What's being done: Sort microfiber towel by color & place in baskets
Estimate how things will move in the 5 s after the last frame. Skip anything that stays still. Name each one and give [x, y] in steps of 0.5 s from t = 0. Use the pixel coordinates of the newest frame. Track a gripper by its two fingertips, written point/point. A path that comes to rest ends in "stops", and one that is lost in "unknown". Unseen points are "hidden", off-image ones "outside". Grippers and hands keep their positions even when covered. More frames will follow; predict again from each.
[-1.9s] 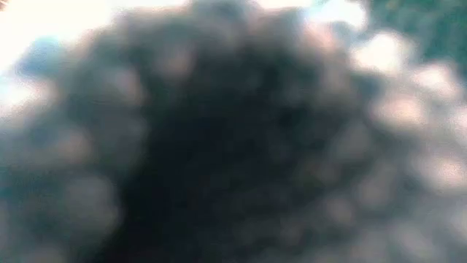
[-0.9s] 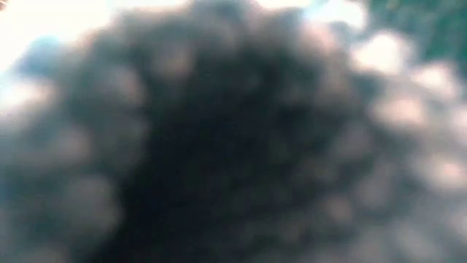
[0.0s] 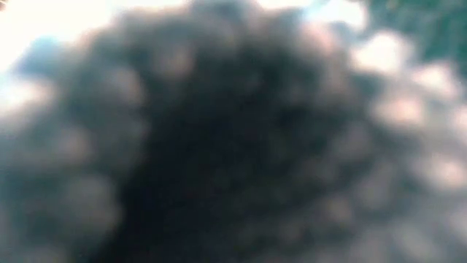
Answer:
robot's right gripper: [367, 61]/[354, 80] [367, 61]/[354, 80] [367, 61]/[354, 80] [367, 61]/[354, 80] [367, 61]/[354, 80] [367, 61]/[354, 80] [367, 61]/[354, 80] [367, 59]/[354, 78] [371, 28]/[356, 51] [383, 1]/[364, 26] outside/[351, 3]

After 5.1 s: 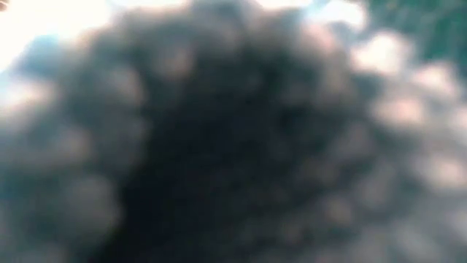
robot's right gripper: outside/[343, 2] outside/[256, 12] [218, 82]/[220, 85] [217, 123]/[222, 116] [216, 131]/[220, 125] [218, 128]/[218, 128] [220, 35]/[220, 35] [290, 2]/[290, 2] [332, 55]/[332, 55] [332, 114]/[332, 114] [329, 137]/[329, 137]

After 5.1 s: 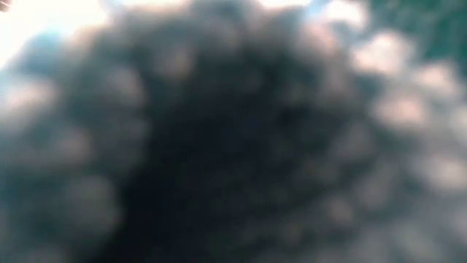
robot's left gripper: [116, 51]/[99, 43] [116, 51]/[98, 43] [116, 51]/[99, 43] [117, 50]/[99, 40] [117, 38]/[101, 25] [133, 38]/[121, 30] [154, 78]/[142, 78] [165, 124]/[150, 127] [173, 147]/[166, 149] [184, 113]/[183, 113] [207, 19]/[207, 19]
robot's right gripper: [329, 140]/[329, 140] [332, 142]/[333, 142] [314, 95]/[316, 96] [312, 30]/[313, 39] outside/[313, 11] outside/[305, 11] outside/[308, 7] outside outside outside/[311, 13] outside/[273, 15]

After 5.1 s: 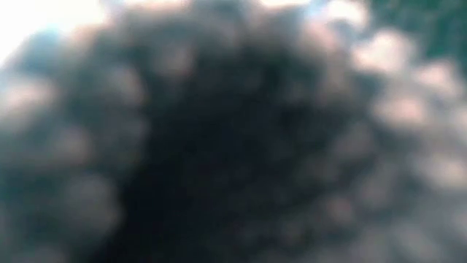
robot's left gripper: [210, 8]/[210, 8] [220, 2]/[220, 2] outside outside outside [217, 41]/[203, 34] [208, 71]/[192, 67] [210, 100]/[194, 101] [213, 127]/[196, 131] [226, 139]/[212, 145] [222, 140]/[220, 141]
robot's right gripper: [274, 8]/[267, 20] outside/[248, 10] [231, 9]/[231, 22] [233, 21]/[233, 21] [303, 7]/[303, 7] [385, 66]/[385, 66] [429, 139]/[429, 139] [428, 152]/[425, 153] [433, 161]/[420, 164] [414, 110]/[398, 123] [369, 40]/[357, 62]

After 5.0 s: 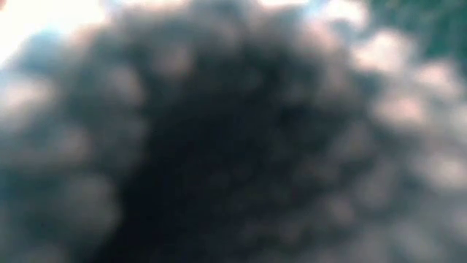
robot's left gripper: [222, 140]/[220, 141] [238, 112]/[238, 112] [236, 42]/[236, 42] [234, 1]/[234, 1] outside outside outside outside [199, 3]/[192, 3] [177, 39]/[166, 39] [174, 45]/[164, 44]
robot's right gripper: [369, 40]/[357, 62] [353, 23]/[339, 47] [333, 12]/[317, 36] [292, 10]/[282, 29] outside/[254, 21] outside/[232, 16] outside [242, 10]/[242, 10] [287, 42]/[287, 42] [319, 80]/[319, 80] [332, 101]/[332, 101]

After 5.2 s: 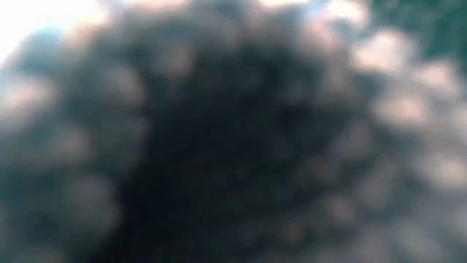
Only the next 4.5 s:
robot's left gripper: [174, 46]/[164, 44] [167, 52]/[156, 52] [163, 56]/[152, 56] [161, 58]/[149, 58] [163, 56]/[152, 55] [165, 54]/[155, 53] [164, 54]/[152, 52] [166, 53]/[154, 50] [174, 49]/[164, 47] [195, 65]/[185, 66]
robot's right gripper: [333, 112]/[333, 112] [335, 144]/[335, 144] [335, 165]/[335, 165] [331, 141]/[333, 140] [331, 110]/[335, 111] [332, 71]/[330, 80] [334, 33]/[322, 48] [402, 28]/[370, 56] outside outside

